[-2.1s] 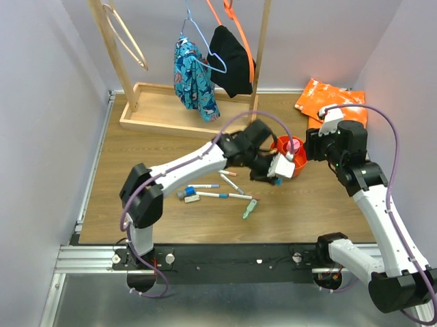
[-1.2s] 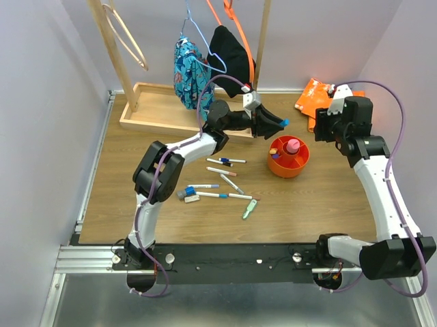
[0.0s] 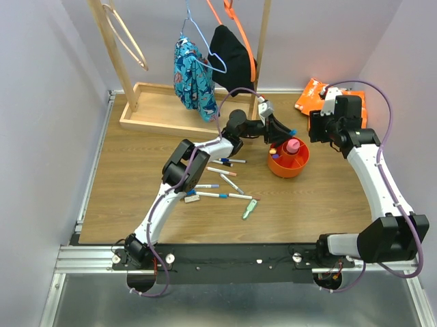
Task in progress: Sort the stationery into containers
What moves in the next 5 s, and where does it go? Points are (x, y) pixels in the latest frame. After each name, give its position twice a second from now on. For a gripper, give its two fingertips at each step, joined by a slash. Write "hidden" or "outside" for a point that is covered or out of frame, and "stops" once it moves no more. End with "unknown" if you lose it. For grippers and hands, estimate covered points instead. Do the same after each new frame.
black highlighter with blue cap: (285, 138) (284, 140) (284, 140) (284, 140) (284, 140) (284, 140) (284, 140) (284, 141) (282, 142) (281, 143) (279, 146)
robot's left gripper: (291, 132)/(291, 135) (288, 132)/(290, 137) (287, 125)/(289, 134) (284, 133)/(284, 133) (278, 137)/(278, 137) (274, 136)/(274, 136) (272, 136)/(272, 136) (272, 136)/(272, 136) (271, 138)/(271, 138) (268, 141)/(268, 141) (267, 138)/(267, 138)
robot's right gripper: (310, 133)/(323, 131) (309, 133)/(322, 131) (309, 132)/(323, 130) (308, 134)/(309, 134) (300, 127)/(300, 127) (294, 131)/(294, 131) (292, 129)/(293, 129) (300, 130)/(300, 130) (292, 133)/(292, 133) (290, 136)/(290, 136) (286, 136)/(286, 136)

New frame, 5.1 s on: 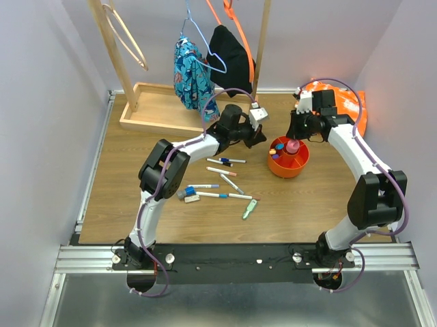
white marker with light blue cap: (212, 195) (212, 195) (212, 195) (212, 195) (212, 195) (212, 194) (215, 186) (231, 163) (281, 153) (291, 158) (291, 162)
robot's left gripper: (266, 139)/(266, 139) (243, 127)/(248, 138) (213, 163)/(223, 179) (204, 186)/(210, 197) (218, 182)/(219, 194) (223, 188)/(223, 199) (227, 195)/(227, 196) (250, 161)/(250, 161) (295, 146)/(295, 147) (301, 149)/(300, 150) (299, 156)/(299, 156)
robot's right gripper: (287, 136)/(287, 136) (290, 124)/(304, 122) (285, 121)/(300, 112) (263, 138)/(274, 124) (275, 129)/(292, 119) (292, 123)/(312, 118) (293, 124)/(313, 118) (295, 123)/(315, 118) (301, 125)/(321, 120) (312, 126)/(332, 122) (320, 127)/(341, 125)

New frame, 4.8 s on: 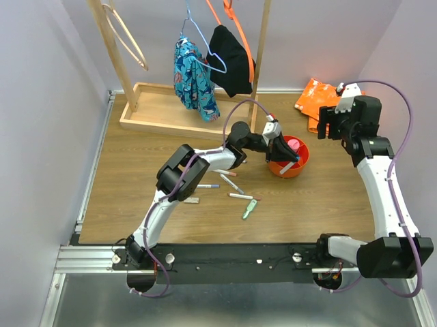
white marker with light blue cap: (290, 166) (293, 156) (293, 152) (296, 163) (292, 166) stops
robot's left gripper: (298, 157)/(298, 158) (301, 149)/(301, 150) (301, 142)/(301, 143) (297, 144)/(296, 149) (274, 145)/(274, 153) (248, 175)/(248, 182) (250, 187)/(249, 194) (250, 190)/(249, 197) (253, 196)/(252, 201) (259, 201)/(258, 206) (261, 202)/(261, 202)
robot's right gripper: (319, 126)/(339, 124) (320, 127)/(340, 125) (319, 129)/(339, 127) (317, 132)/(337, 129) (315, 132)/(335, 129) (308, 140)/(327, 135) (310, 139)/(329, 134) (310, 140)/(329, 135) (310, 141)/(329, 136) (310, 142)/(329, 138) (313, 142)/(332, 138)

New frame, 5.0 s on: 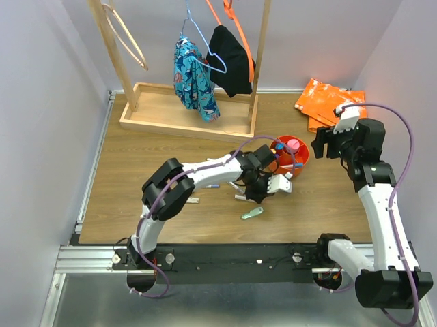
white marker with brown cap: (250, 200) (290, 157) (299, 158) (296, 160) (293, 164) stops
white marker with grey cap: (232, 184) (232, 184) (232, 184) (232, 184) (232, 184) (232, 184) (232, 184) (232, 184) (232, 184) (233, 190) (264, 173)
robot's left gripper: (261, 202)/(261, 202) (300, 156)/(300, 156) (307, 153)/(307, 153) (302, 157)/(302, 157) (299, 153)/(297, 160) (285, 143)/(283, 155) (237, 182)/(233, 188) (235, 182)/(232, 187) (240, 187)/(237, 192) (240, 196)/(240, 196) (273, 163)/(273, 163)
robot's right gripper: (313, 142)/(332, 138) (313, 139)/(332, 135) (313, 136)/(331, 133) (311, 138)/(329, 135) (310, 139)/(328, 135) (307, 135)/(325, 131) (303, 138)/(321, 133) (303, 143)/(320, 137) (303, 145)/(321, 139) (305, 144)/(322, 139) (307, 139)/(325, 134)

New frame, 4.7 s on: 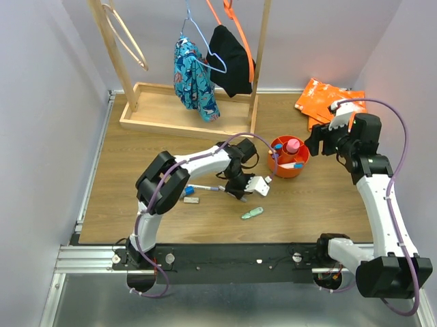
white marker with grey cap: (233, 193) (279, 162) (291, 157) (295, 158) (297, 160) (292, 163) stops
white marker with peach cap: hidden (222, 171) (222, 171) (222, 171) (222, 171) (222, 171) (222, 171) (222, 171) (222, 171) (227, 170) (251, 159)
robot's left gripper: (240, 198)/(240, 198) (287, 157)/(287, 157) (306, 155)/(306, 155) (308, 155)/(308, 155) (302, 156)/(302, 156) (298, 154)/(296, 160) (266, 141)/(264, 150) (226, 172)/(225, 178) (229, 170)/(228, 177) (232, 176)/(232, 176) (262, 161)/(262, 161)

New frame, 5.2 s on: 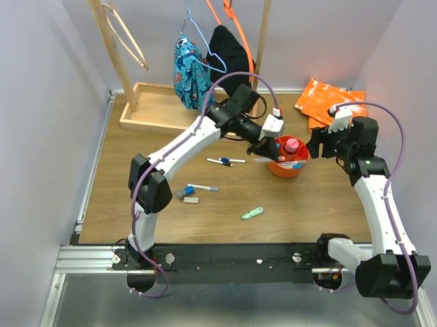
white marker with peach cap: (270, 159) (287, 154) (293, 155) (294, 160) (294, 163) stops
robot's left gripper: (279, 159)/(279, 159) (303, 145)/(303, 145) (301, 150)/(301, 150) (305, 159)/(305, 159) (303, 161)/(303, 161) (296, 165)/(296, 166) (292, 152)/(290, 161) (229, 161)/(228, 168) (229, 159)/(228, 165) (230, 165)/(230, 170) (233, 163)/(232, 168)
robot's right gripper: (307, 144)/(325, 139) (310, 141)/(329, 137) (310, 141)/(329, 137) (310, 141)/(329, 137) (310, 143)/(329, 140) (309, 144)/(328, 141) (308, 142)/(327, 138) (303, 145)/(320, 138) (301, 146)/(317, 139) (301, 148)/(317, 142) (300, 151)/(316, 145)

